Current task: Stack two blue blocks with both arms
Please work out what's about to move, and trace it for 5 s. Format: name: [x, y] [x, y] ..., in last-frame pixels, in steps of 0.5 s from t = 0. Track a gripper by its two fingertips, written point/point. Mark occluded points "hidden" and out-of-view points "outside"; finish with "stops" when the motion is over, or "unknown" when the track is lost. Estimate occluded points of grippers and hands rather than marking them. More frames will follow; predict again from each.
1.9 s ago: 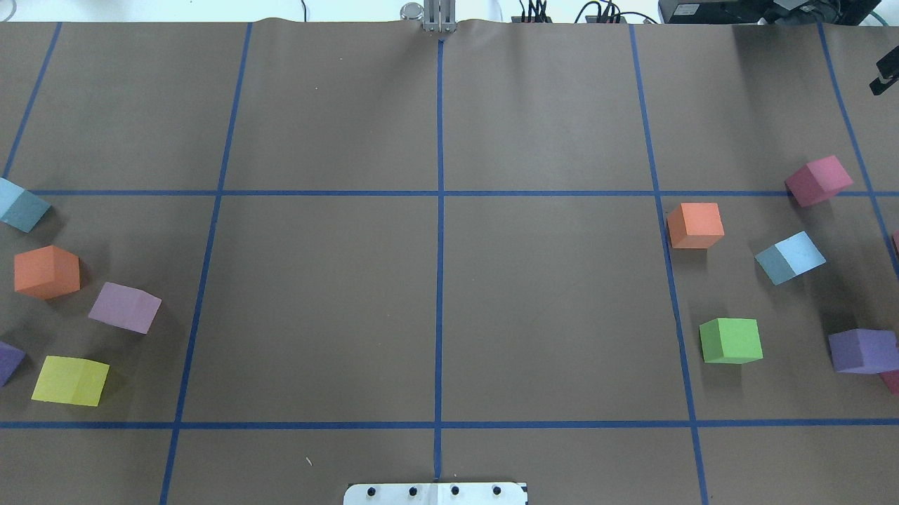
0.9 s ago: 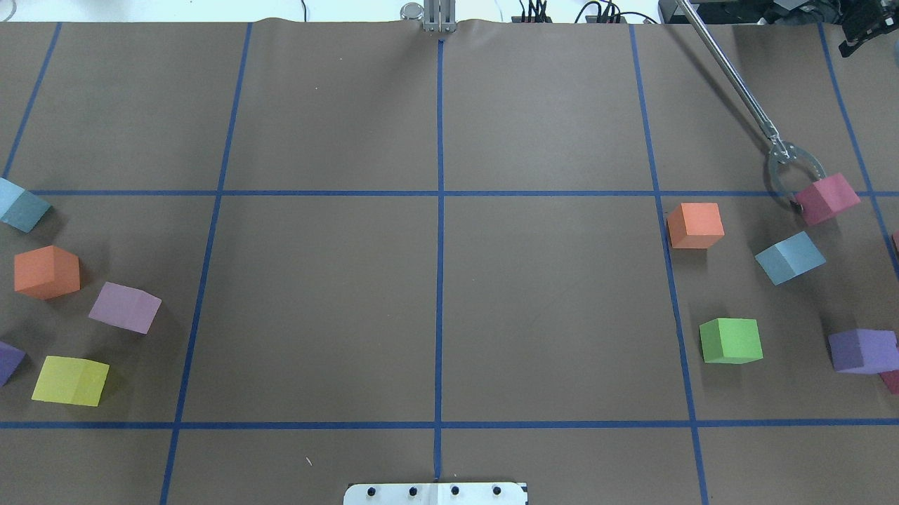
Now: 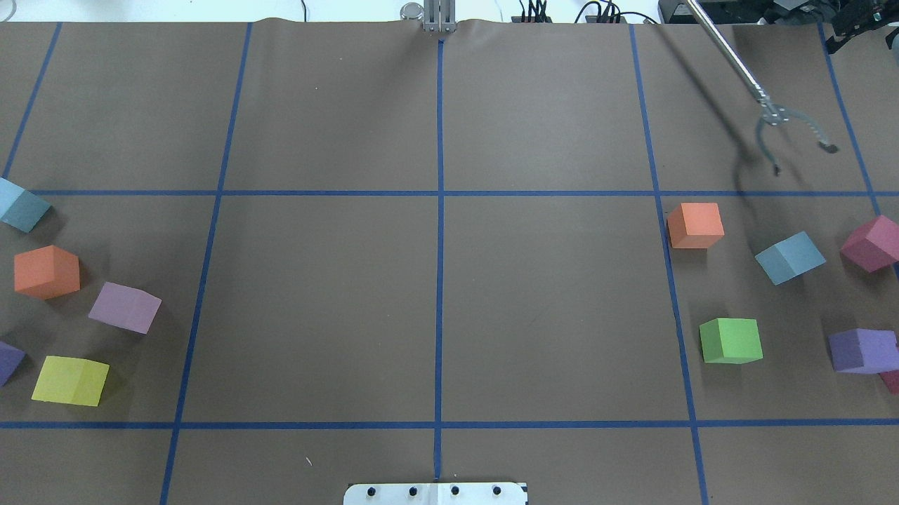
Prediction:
light blue block: [789, 258] [789, 258] [789, 258] [789, 258] [789, 258] [789, 258] [789, 258] [789, 258] [789, 258] [787, 258] [778, 245]
robot's right gripper: [819, 58]/[873, 54] [799, 107]/[852, 103] [804, 121]/[858, 120] [807, 168]/[862, 163] [811, 216]/[863, 206] [782, 237]/[831, 224] [771, 243]/[819, 230] [772, 256]/[819, 241] [772, 265]/[817, 249] [773, 265]/[805, 254] [764, 249]/[792, 240]

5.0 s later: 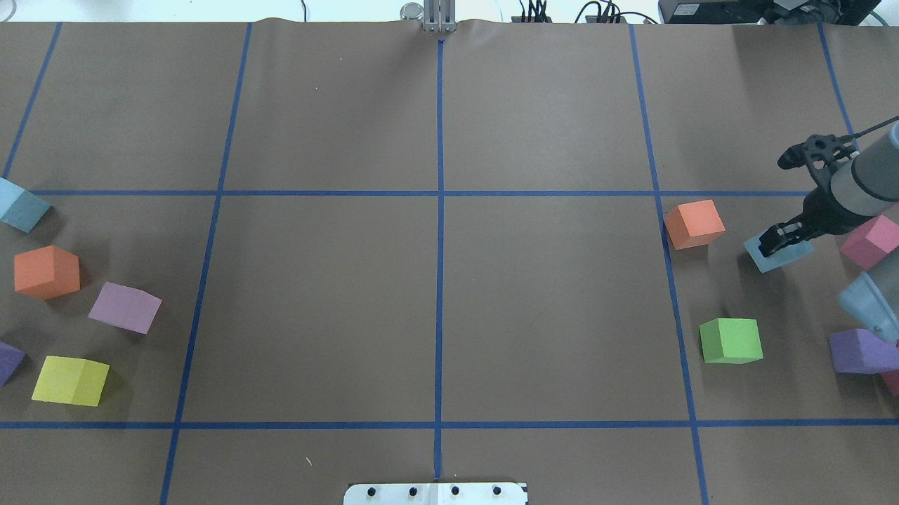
light blue block: [780, 247] [711, 169] [596, 207] [540, 241] [492, 271] [459, 281] [449, 263] [442, 254] stops
robot's left gripper: outside outside outside outside outside/[6, 150] outside/[2, 171] outside/[5, 178] outside/[20, 191] outside/[23, 200] outside/[30, 207] [4, 196]/[31, 204]
robot's right gripper: [765, 251]/[792, 242] [696, 166]/[730, 162] [574, 209]/[610, 209] [499, 254]/[535, 254] [464, 284]/[497, 284] [442, 278]/[473, 278] [430, 257]/[462, 258] [433, 212]/[487, 214] [465, 189]/[522, 190] [496, 181]/[553, 181] [524, 173]/[581, 172]

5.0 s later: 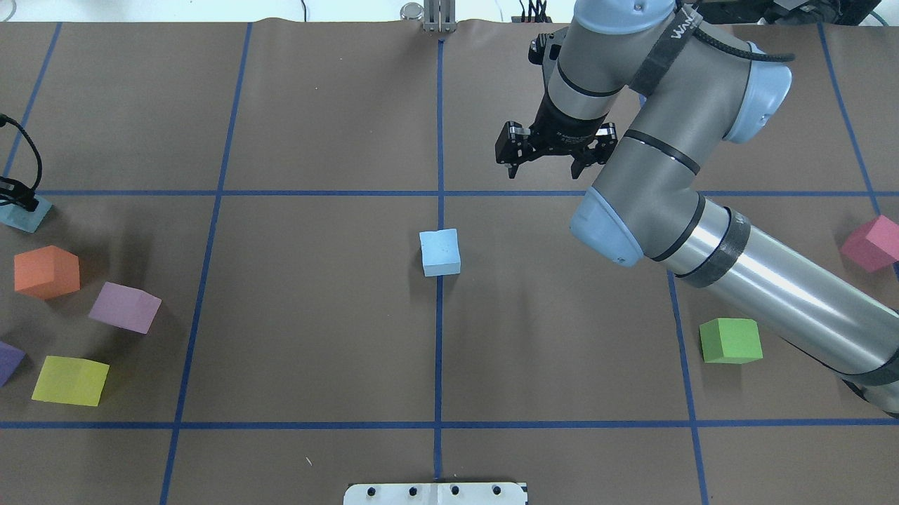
light blue block: [20, 208] [76, 160] [142, 127] [253, 172] [364, 218] [434, 247] [440, 250] [442, 247] [440, 239] stops
robot's left gripper: [3, 196]/[31, 204] [61, 147]/[88, 152] [157, 120]/[187, 117] [298, 157]/[329, 150] [386, 213]/[418, 205] [417, 249]/[448, 242] [423, 248]/[453, 242] [423, 243]/[453, 236] [422, 235]/[452, 229] [419, 231]/[450, 224] [406, 226]/[460, 215]
robot's right gripper: [523, 173]/[580, 172] [605, 155]/[660, 150] [720, 131]/[774, 120] [798, 114]/[851, 100] [816, 106]/[869, 92] stops

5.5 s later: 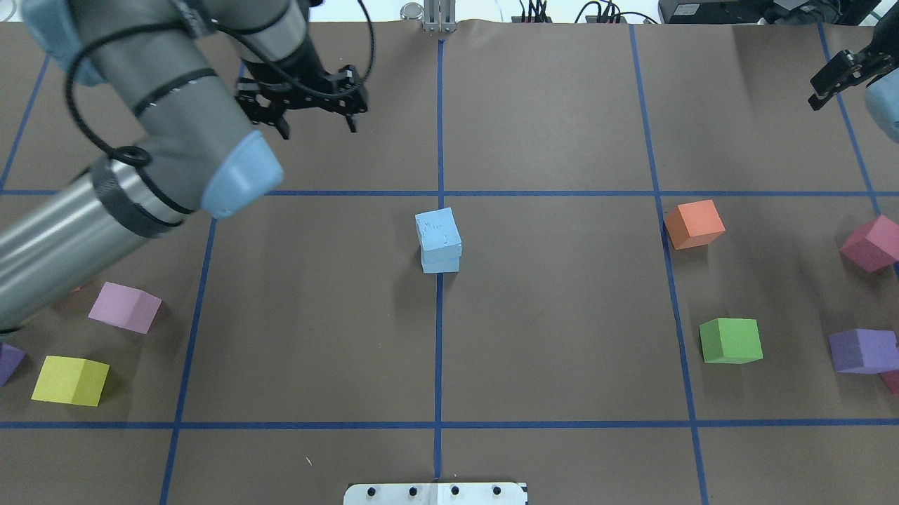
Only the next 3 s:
robot's left gripper: [290, 135]/[351, 129] [99, 83]/[161, 86] outside outside outside outside outside
robot's right gripper: [815, 105]/[869, 92] [813, 101]/[867, 89] [830, 91]/[886, 81] [887, 78]/outside outside outside outside

